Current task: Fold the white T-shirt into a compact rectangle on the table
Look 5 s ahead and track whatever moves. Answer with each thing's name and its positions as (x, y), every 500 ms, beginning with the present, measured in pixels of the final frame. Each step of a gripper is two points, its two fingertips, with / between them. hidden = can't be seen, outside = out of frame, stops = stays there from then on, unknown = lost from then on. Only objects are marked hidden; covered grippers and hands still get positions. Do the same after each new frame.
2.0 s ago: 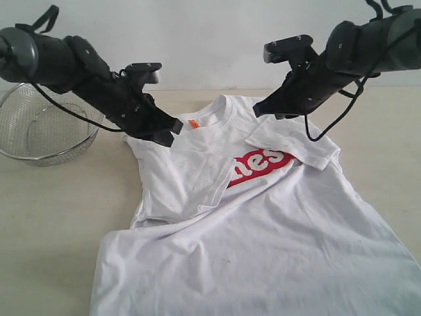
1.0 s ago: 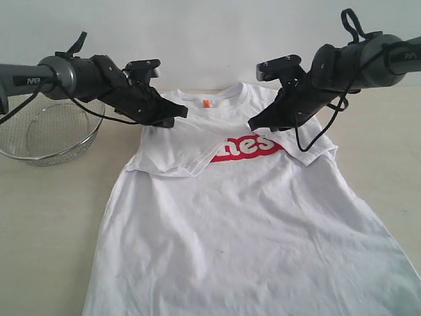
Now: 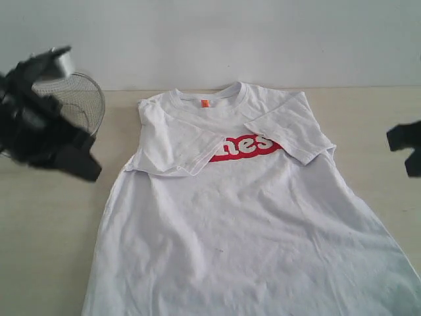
white T-shirt: (245, 218) (245, 218) (245, 218) (245, 218) (244, 217) (243, 217) (232, 209) (230, 193) (231, 181) (230, 175) (230, 174)
robot's left gripper: (97, 171)/(99, 172) (85, 244)/(87, 244) (93, 242)/(95, 242) (94, 243)/(96, 243) (95, 244)/(97, 244) (95, 243)/(97, 243) (92, 240)/(95, 240) (91, 239)/(94, 239) (89, 236)/(91, 236) (84, 231)/(87, 231) (84, 231)/(87, 231)
robot's right gripper: (408, 169)/(408, 169) outside outside outside outside outside (363, 216)/(364, 216) (333, 148)/(334, 149) (311, 112)/(311, 112) (293, 95)/(293, 95) (278, 85)/(309, 100)

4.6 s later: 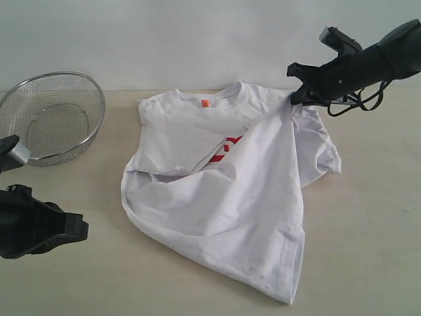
white T-shirt: (230, 174) (230, 174) (230, 174) (230, 174) (230, 174) (230, 174) (230, 174) (230, 173) (229, 168) (226, 156) (226, 145)
robot's left gripper: (84, 231)/(87, 231) (84, 231)/(87, 231) (131, 260)/(133, 259) (218, 265)/(234, 267) (244, 249)/(252, 276) (262, 248)/(268, 299) (271, 269)/outside (276, 268)/(280, 300) (291, 250)/(292, 254) (227, 151)/(228, 153) (197, 79)/(199, 81)
robot's right gripper: (292, 101)/(294, 101) (279, 78)/(310, 92) (315, 111)/(316, 112) (316, 111)/(316, 111) (316, 109)/(317, 109) (316, 106)/(317, 106) stops

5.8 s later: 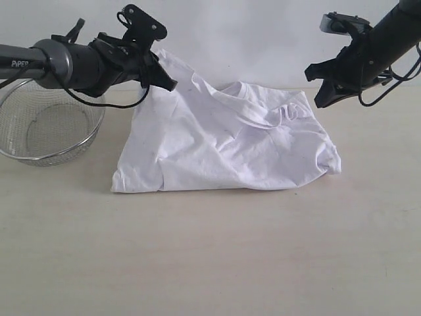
white T-shirt: (220, 136) (223, 140) (224, 142) (224, 142) (225, 142) (226, 142) (228, 144) (222, 161) (219, 190) (223, 208) (227, 226)
robot's left gripper: (154, 59)/(156, 60) (138, 35)/(165, 51) (148, 31)/(150, 32) (148, 120)/(151, 120) (145, 162)/(147, 162) (143, 178)/(145, 178) (142, 179)/(144, 179) (131, 208)/(133, 207) (103, 290)/(105, 290) (139, 251)/(141, 251) (141, 276)/(143, 277)
robot's right gripper: (316, 105)/(316, 105) (315, 105)/(315, 105) (313, 116)/(314, 116) (288, 131)/(288, 131) (299, 153)/(299, 153) (309, 170)/(309, 170) (322, 177)/(322, 177) (320, 197)/(320, 197) (348, 276)/(348, 276) (361, 257)/(366, 255) (351, 259)/(352, 259)

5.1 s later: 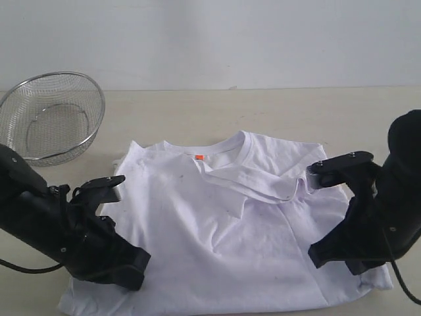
robot's left gripper: (140, 282)/(142, 282) (140, 290)/(142, 290) (140, 290)/(142, 291) (140, 290)/(142, 291) (140, 290)/(142, 290) (140, 290)/(142, 290) (140, 290)/(142, 290) (139, 286)/(141, 286) (130, 200)/(132, 201) (159, 204)/(161, 204) (160, 204)/(162, 205)
robot's right gripper: (351, 267)/(352, 267) (406, 272)/(406, 272) (365, 203)/(365, 203) (305, 192)/(330, 179) (269, 219)/(269, 219) (251, 211)/(251, 211) (264, 155)/(264, 155) (287, 108)/(287, 108) (346, 125)/(346, 125) (300, 169)/(326, 158) (280, 178)/(303, 164)

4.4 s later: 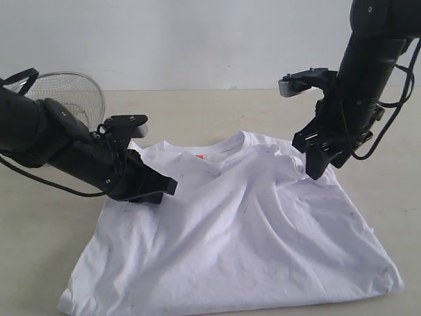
robot's left gripper: (159, 199)/(161, 199) (160, 204)/(162, 205) (160, 205)/(162, 206) (160, 205)/(162, 206) (160, 205)/(162, 206) (160, 205)/(162, 206) (160, 205)/(162, 206) (154, 173)/(156, 173) (140, 149)/(142, 149) (144, 168)/(146, 168) (142, 166)/(144, 166)
robot's right gripper: (309, 177)/(330, 167) (285, 175)/(310, 162) (295, 182)/(316, 163) (294, 174)/(313, 158) (311, 168)/(311, 168) (321, 129)/(321, 129) (313, 134)/(326, 120) (362, 128)/(364, 127) (309, 175)/(309, 175) (315, 220)/(315, 220) (314, 219)/(315, 219)

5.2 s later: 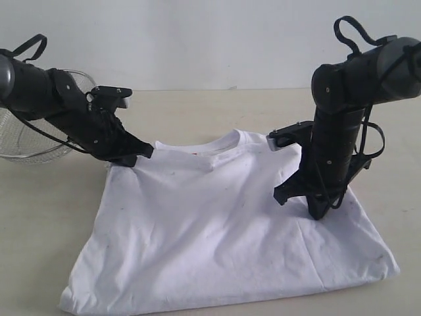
robot's left gripper: (131, 165)/(133, 166) (126, 118)/(128, 119) (147, 155)/(148, 156) (149, 166)/(151, 166) (160, 208)/(162, 208) (156, 219)/(158, 219) (152, 205)/(154, 205) (133, 200)/(135, 200) (122, 225)/(124, 225) stops
robot's right gripper: (314, 218)/(314, 218) (311, 192)/(311, 192) (227, 135)/(236, 126) (208, 164)/(208, 164) (207, 168)/(207, 168) (198, 149)/(198, 149) (258, 72)/(258, 72) (406, 58)/(406, 58) (374, 159)/(374, 159) (350, 183)/(363, 188) (307, 195)/(329, 206)

